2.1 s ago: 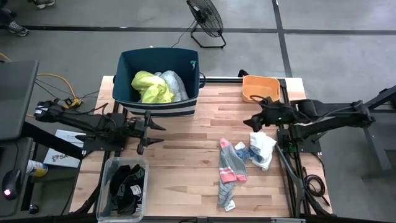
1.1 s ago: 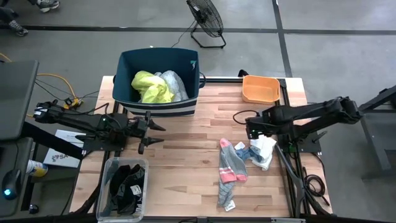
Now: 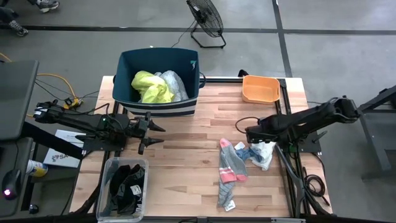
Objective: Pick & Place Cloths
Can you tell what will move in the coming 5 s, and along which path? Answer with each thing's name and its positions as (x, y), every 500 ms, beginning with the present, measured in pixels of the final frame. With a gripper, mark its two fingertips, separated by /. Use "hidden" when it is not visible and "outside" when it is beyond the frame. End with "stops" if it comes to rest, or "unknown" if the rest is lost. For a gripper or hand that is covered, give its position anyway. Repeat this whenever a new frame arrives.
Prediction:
white cloth: (262, 150) (262, 151) (261, 151) (252, 139) (234, 128) (225, 128) (220, 134) (211, 138) (200, 138) (191, 139) (189, 138)
small blue sock: (247, 153) (247, 153) (247, 153) (239, 147) (227, 145) stops
robot's left gripper: (166, 131)/(164, 140) (166, 131)/(164, 140) (166, 131)/(164, 140) (165, 131)/(164, 140) (165, 131)/(164, 140) (166, 130)/(165, 139) (169, 129)/(169, 138) (174, 131)/(173, 141) (179, 130)/(175, 147) (185, 131)/(181, 148) (186, 131)/(181, 149)
robot's right gripper: (258, 139)/(269, 138) (258, 143)/(269, 143) (259, 142)/(264, 142) (249, 132)/(250, 132) (235, 122)/(235, 122) (227, 120)/(227, 120) (222, 127)/(222, 126) (213, 133)/(213, 132) (201, 132)/(202, 131) (191, 135)/(191, 134) (189, 128)/(189, 126)

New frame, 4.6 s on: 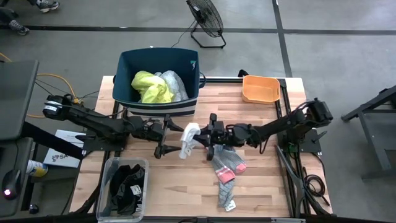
white cloth: (189, 139) (189, 138) (188, 136) (187, 134) (187, 133) (185, 131) (173, 133) (155, 141) (139, 163) (128, 180) (130, 184)
robot's left gripper: (186, 131)/(182, 149) (186, 132)/(181, 149) (189, 131)/(185, 148) (192, 132)/(191, 144) (192, 136)/(192, 137) (190, 136)/(190, 137) (177, 131)/(177, 132) (156, 138)/(156, 139) (139, 160)/(138, 162) (121, 180)/(121, 181) (128, 183)/(128, 184)
robot's right gripper: (190, 135)/(190, 133) (189, 128)/(189, 127) (187, 130)/(187, 128) (187, 130)/(187, 129) (187, 131)/(187, 128) (189, 135)/(191, 122) (198, 135)/(201, 121) stops

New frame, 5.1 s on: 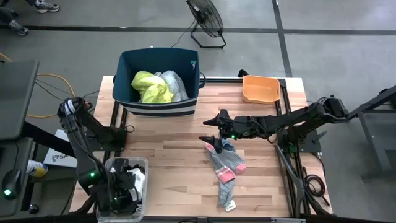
robot's left gripper: (129, 182)/(129, 184) (131, 184)/(131, 185) (131, 186)/(131, 188) (128, 186)/(126, 199) (133, 170)/(131, 183) (147, 153)/(146, 167) (162, 131)/(164, 146) (159, 124)/(162, 138) (159, 122)/(162, 134) (160, 122)/(162, 134) (158, 123)/(158, 136)
robot's right gripper: (200, 137)/(203, 124) (200, 136)/(204, 122) (200, 135)/(204, 121) (200, 135)/(205, 122) (200, 135)/(205, 122) (204, 138)/(210, 126) (221, 140)/(228, 130) (227, 141)/(235, 132) (224, 144)/(232, 135) stops

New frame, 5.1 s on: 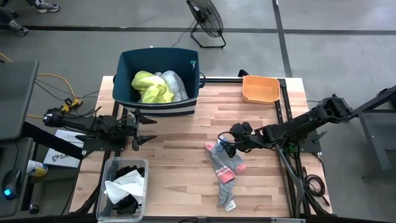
robot's right gripper: (221, 143)/(229, 133) (220, 143)/(227, 133) (219, 141)/(226, 131) (218, 141)/(225, 131) (218, 142)/(225, 131) (221, 142)/(228, 133) (227, 151)/(233, 140) (228, 152)/(233, 140) (224, 150)/(229, 137) (225, 142)/(228, 135) (226, 140)/(227, 138)

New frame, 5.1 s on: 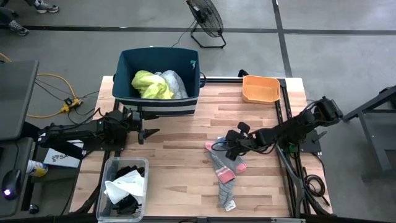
small blue sock: (226, 146) (226, 138) (228, 127) (241, 107) (250, 97) (255, 94) stops
robot's right gripper: (226, 140)/(227, 139) (228, 131)/(228, 131) (230, 119)/(230, 119) (244, 97)/(244, 97) (254, 83)/(254, 83) (267, 73)/(268, 73) (265, 75)/(265, 75) (265, 83)/(265, 83) (264, 89)/(264, 89) (264, 90)/(264, 90) (261, 91)/(264, 91)

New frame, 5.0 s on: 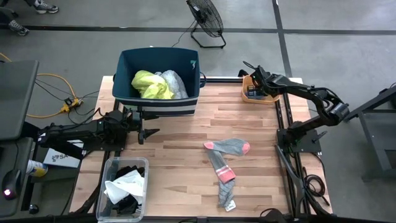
grey and pink sock: (225, 156) (225, 156) (225, 156) (225, 156) (225, 156) (225, 156) (225, 156) (224, 156) (228, 147) (234, 135) (239, 123)
robot's right gripper: (261, 91)/(264, 91) (257, 90)/(266, 90) (246, 98)/(254, 96) (236, 120)/(242, 115) (226, 141)/(230, 133) (217, 155)/(220, 145) (215, 154)/(219, 145) (216, 153)/(219, 146) (217, 150)/(217, 150) (218, 139)/(219, 139) (233, 115)/(233, 115)

